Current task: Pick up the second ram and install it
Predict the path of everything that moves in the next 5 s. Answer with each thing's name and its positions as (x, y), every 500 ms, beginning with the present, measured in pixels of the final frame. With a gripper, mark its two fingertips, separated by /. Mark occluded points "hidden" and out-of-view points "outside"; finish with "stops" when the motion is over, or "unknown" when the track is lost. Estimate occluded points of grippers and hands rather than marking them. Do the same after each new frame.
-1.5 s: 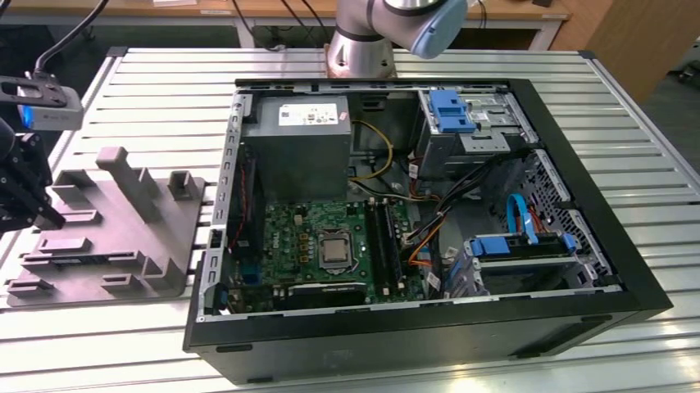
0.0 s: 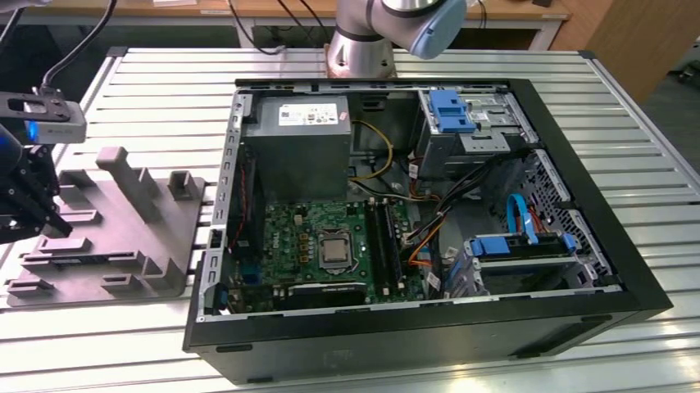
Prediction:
gripper: (71, 244)/(71, 244) (72, 246)/(72, 246) (69, 248)/(69, 248) (69, 251)/(69, 251) (71, 253)/(71, 254) (75, 256)/(75, 256) (77, 258)/(77, 258) stops

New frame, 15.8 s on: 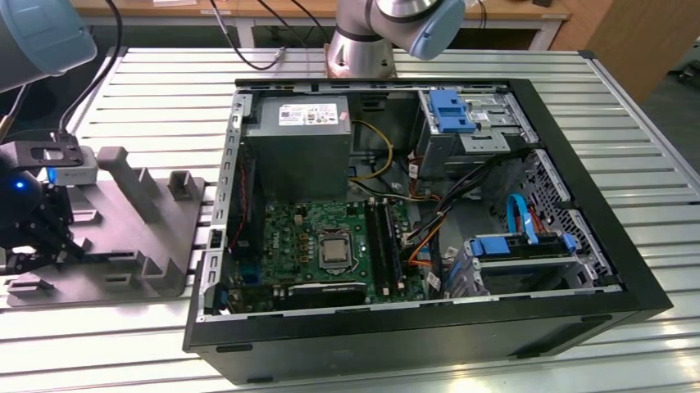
RAM stick: (80, 261) (78, 258) (75, 255) (73, 253) (70, 250) (67, 247) (65, 245) (63, 243) (60, 241) (56, 239) (53, 236)
gripper: (85, 265)/(84, 266) (82, 263)/(82, 264) (80, 261)/(79, 262) (77, 259)/(76, 260) (73, 256)/(73, 257) (71, 254)/(70, 255) (69, 253)/(68, 254) (66, 251)/(66, 252) (64, 249)/(63, 250) (60, 247)/(60, 248) (57, 244)/(57, 245)

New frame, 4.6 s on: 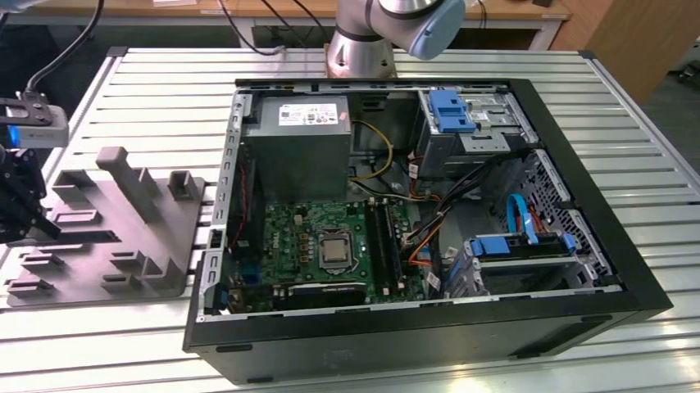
RAM stick: (56, 238) (52, 235) (50, 233) (47, 232) (45, 230) (42, 227) (38, 224) (35, 221) (31, 218) (28, 216) (25, 213)
gripper: (59, 246)/(59, 247) (57, 244)/(56, 245) (54, 242)/(54, 243) (52, 240)/(52, 242) (50, 239)/(49, 240) (46, 236)/(45, 237) (42, 233)/(41, 234) (38, 230)/(37, 231) (34, 227)/(34, 228) (31, 225)/(30, 226) (28, 222)/(27, 223)

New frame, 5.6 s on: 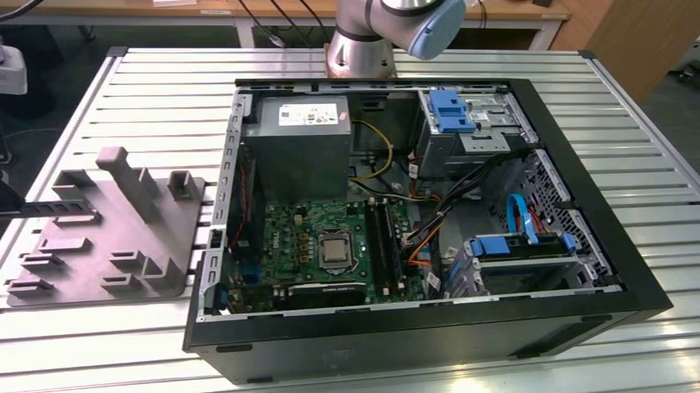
RAM stick: (21, 210) (17, 206) (14, 203) (11, 200) (8, 196) (5, 192) (3, 187) (2, 180) (1, 172) (0, 166) (0, 164)
gripper: (24, 219)/(23, 220) (20, 216)/(19, 217) (16, 213)/(15, 214) (12, 210)/(12, 211) (7, 206)/(6, 207) (1, 202)/(1, 203) outside outside outside outside outside

